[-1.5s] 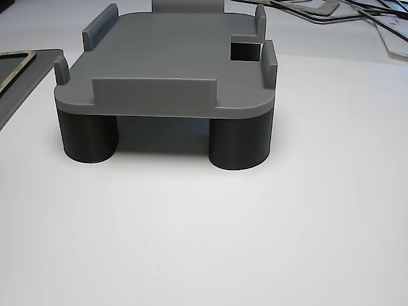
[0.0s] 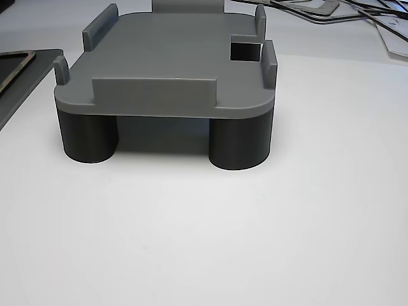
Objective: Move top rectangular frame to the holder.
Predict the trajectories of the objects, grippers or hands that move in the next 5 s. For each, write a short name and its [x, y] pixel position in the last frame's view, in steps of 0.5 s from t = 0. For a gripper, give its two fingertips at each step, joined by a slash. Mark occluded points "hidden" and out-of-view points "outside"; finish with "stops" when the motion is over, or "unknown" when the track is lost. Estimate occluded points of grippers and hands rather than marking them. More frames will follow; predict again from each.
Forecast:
black rectangular frame with tan adhesive backing: [9, 71] [9, 71] [9, 71] [9, 71] [9, 71] [9, 71] hidden hidden [163, 8] [190, 13] [182, 23]
black robot gripper: outside outside outside outside outside outside outside outside [71, 19]/[84, 15] [94, 29]/[110, 24] [86, 41]/[101, 36]

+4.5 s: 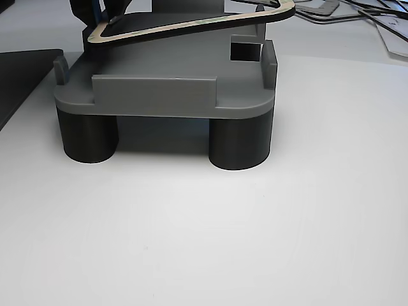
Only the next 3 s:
black rectangular frame with tan adhesive backing: [190, 13] [182, 23] [175, 33] [172, 42] [171, 50] stops
black robot gripper: [94, 29]/[110, 24] [86, 41]/[101, 36] [78, 54]/[92, 49] [67, 52]/[99, 47] [55, 46]/[110, 40] outside outside

